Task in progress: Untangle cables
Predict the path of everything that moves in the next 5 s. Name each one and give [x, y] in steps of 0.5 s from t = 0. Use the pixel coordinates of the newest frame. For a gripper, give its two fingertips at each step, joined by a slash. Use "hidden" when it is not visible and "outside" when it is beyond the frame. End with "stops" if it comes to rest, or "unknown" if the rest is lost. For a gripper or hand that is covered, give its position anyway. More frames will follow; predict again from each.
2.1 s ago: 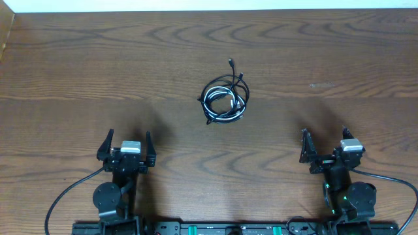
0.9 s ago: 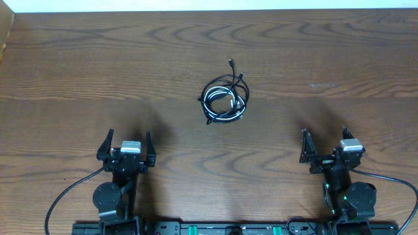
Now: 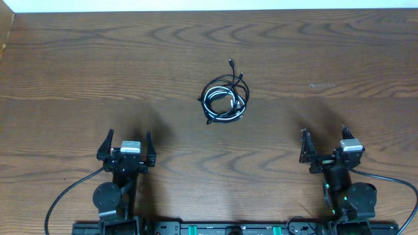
white cable: [225, 104] [225, 104] [225, 104] [225, 104] [225, 104] [225, 104] [225, 104] [225, 100] [225, 92] [225, 86] [231, 83]
thin black cable: [225, 97] [225, 97] [225, 97] [225, 97] [225, 97] [225, 97] [225, 97] [226, 92] [226, 86] [226, 80] [231, 79]
black cable with silver plug: [225, 99] [225, 99] [225, 99] [225, 99] [225, 99] [225, 99] [225, 99] [225, 95] [225, 89] [224, 83] [230, 82]
robot's left gripper: [114, 131]/[148, 134] [119, 130]/[151, 133] [114, 100]/[148, 104] [132, 75]/[163, 81] [155, 66]/[181, 71] [186, 90]/[201, 83] [195, 102]/[203, 96] [198, 97]/[198, 96] [221, 57]/[222, 56] [229, 58]/[230, 58] [231, 57]/[232, 57]
robot's right gripper: [305, 132]/[340, 129] [302, 131]/[340, 123] [304, 115]/[343, 103] [292, 88]/[326, 73] [281, 84]/[309, 69] [286, 80]/[306, 74] [287, 82]/[307, 78] [287, 82]/[306, 79] [268, 74]/[281, 71] [244, 76]/[254, 74] [236, 78]/[244, 80]

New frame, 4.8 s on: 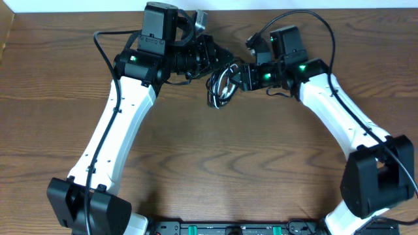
white cable: [223, 86] [240, 81] [248, 94] [235, 108] [235, 108] [235, 108] [237, 108] [235, 107] [231, 88] [234, 84] [236, 89]
thin black cable: [223, 80] [240, 78] [248, 87] [237, 99] [238, 99] [238, 99] [239, 99] [239, 99] [233, 81] [236, 76] [235, 82]
black cable with silver plug: [222, 84] [239, 80] [248, 91] [235, 105] [235, 105] [235, 105] [237, 105] [236, 104] [231, 86] [233, 80] [233, 85]
robot's left gripper: [231, 58]/[232, 57] [225, 52]/[226, 51] [192, 50]/[192, 50] [190, 69]/[193, 69] [207, 98]/[210, 98] [217, 108]/[218, 108] [215, 110]/[224, 109] [218, 111]/[220, 111] [217, 80]/[219, 80] [215, 74]/[217, 74] [226, 76]/[227, 76]
robot's right gripper: [230, 78]/[241, 76] [247, 86]/[249, 86] [258, 96]/[258, 96] [251, 99]/[265, 97] [268, 91]/[285, 93] [269, 91]/[286, 94] [269, 92]/[287, 95] [269, 92]/[287, 95] [256, 86]/[272, 86] [249, 79]/[263, 76] [235, 73]/[247, 71]

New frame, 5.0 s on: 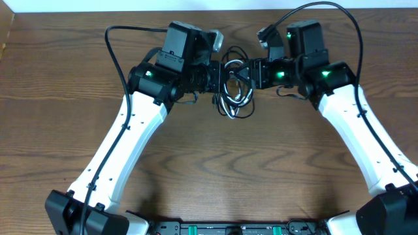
white cable: [236, 89] [229, 88] [223, 83] [245, 87] [265, 92] [271, 102] [279, 111] stops
thin black cable: [235, 82] [228, 84] [221, 79] [227, 76] [234, 74] [243, 90] [255, 106] stops
black cable with silver plug: [233, 85] [226, 85] [219, 80] [241, 88] [263, 95] [267, 105] [274, 114] stops
robot's left gripper: [226, 76]/[227, 76] [226, 73]/[228, 73] [223, 67]/[224, 67] [227, 64]/[228, 64] [174, 42]/[175, 42] [153, 36]/[154, 35] [107, 13]/[108, 13] [157, 50]/[158, 50] [196, 82]/[205, 81] [215, 102]/[227, 105] [245, 116]/[254, 123]
robot's right gripper: [235, 73]/[247, 71] [228, 76]/[238, 77] [219, 71]/[227, 72] [233, 78]/[239, 80] [280, 85]/[286, 87] [284, 91]/[291, 92] [299, 98]/[310, 100] [288, 89]/[305, 92] stops

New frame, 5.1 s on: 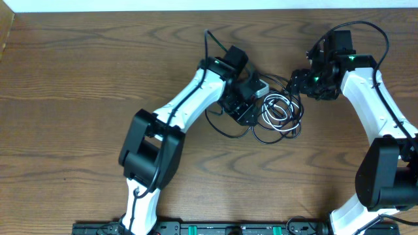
white cable: [280, 112] [280, 112] [280, 112] [280, 112] [255, 106] [233, 116] [212, 126] [194, 133] [192, 134] stops
thin black cable: [255, 107] [256, 108] [257, 108] [261, 108] [252, 113] [231, 121] [210, 129] [193, 136] [190, 138] stops
black cable with silver plug: [275, 114] [275, 114] [276, 115] [274, 114] [259, 95] [230, 102] [202, 108] [179, 114] [177, 114] stops
robot's left gripper: [247, 117]/[256, 124] [254, 123]/[262, 130] [254, 127]/[257, 129] [246, 120]/[246, 121] [241, 67]/[242, 68] [213, 7]/[215, 8] outside outside outside outside outside
robot's right gripper: [288, 88]/[308, 92] [288, 89]/[308, 92] [288, 89]/[308, 93] [288, 89]/[308, 93] [282, 81]/[304, 84] [257, 77]/[279, 74] [239, 81]/[260, 75] [221, 89]/[242, 81] [187, 113]/[201, 105] [171, 121]/[182, 111] [170, 124]/[179, 111]

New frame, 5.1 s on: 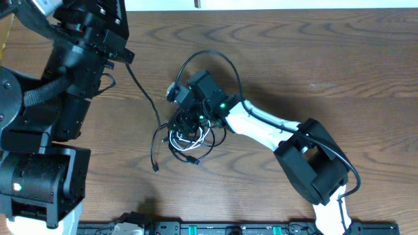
white cable: [189, 134] [187, 133] [222, 111] [250, 100] [258, 113] [259, 117] [261, 121] [260, 119] [259, 116] [259, 117] [236, 114]
thin black cable: [188, 140] [183, 134] [210, 96] [232, 73] [238, 90] [236, 98] [235, 105] [234, 106] [234, 104] [235, 104] [220, 102]
black cable with silver plug: [174, 114] [172, 112] [209, 90] [240, 79] [252, 98] [255, 104] [258, 110] [257, 108] [257, 104] [257, 104] [236, 102]
robot's left gripper: outside outside outside [153, 30]/[155, 30] [171, 65]/[175, 65] [158, 63]/[172, 62] [158, 66]/[183, 69] [193, 86]/[209, 93] [226, 88]/[239, 99] [245, 97]/[257, 106] [240, 104]/[241, 104]
robot's right gripper: [167, 127]/[176, 113] [163, 114]/[165, 111] [200, 45]/[200, 45] [258, 54]/[258, 54] [260, 72]/[260, 72] [260, 83]/[260, 83] [260, 84]/[260, 84] [260, 77]/[260, 77] [257, 77]/[257, 77] [257, 77]/[257, 77] [275, 73]/[278, 74]

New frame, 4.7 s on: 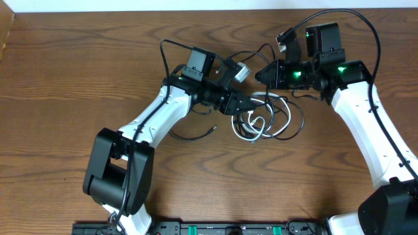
white cable: [260, 117] [221, 112] [210, 104] [209, 105] [208, 105] [203, 102] [188, 105] [200, 98] [212, 91] [210, 91] [206, 83]
thin black cable: [235, 104] [210, 101] [206, 97] [206, 97] [206, 97] [204, 93] [217, 92] [227, 90] [232, 88] [229, 88] [234, 81]
black cable with silver plug: [258, 104] [221, 100] [208, 93] [208, 94] [207, 94] [207, 91] [202, 108] [214, 107] [224, 102] [221, 101] [227, 84]
robot's left gripper: [252, 104]/[255, 106] [218, 100]/[219, 100] [207, 92]/[208, 92] [206, 93]/[207, 93] [206, 93]/[207, 94] [197, 91]/[198, 91] [184, 93]/[185, 93] [203, 88]/[204, 88] [207, 84]/[208, 84] [205, 85]/[206, 85] [188, 81]/[189, 81]
robot's right gripper: [257, 76]/[257, 76] [290, 76]/[297, 77] [257, 67]/[270, 68] [239, 59]/[250, 61] [223, 54]/[234, 56] [239, 53]/[239, 53] [372, 45]/[372, 45] [290, 54]/[303, 52] [228, 91]/[239, 80] [233, 86]/[233, 86] [273, 72]/[273, 72]

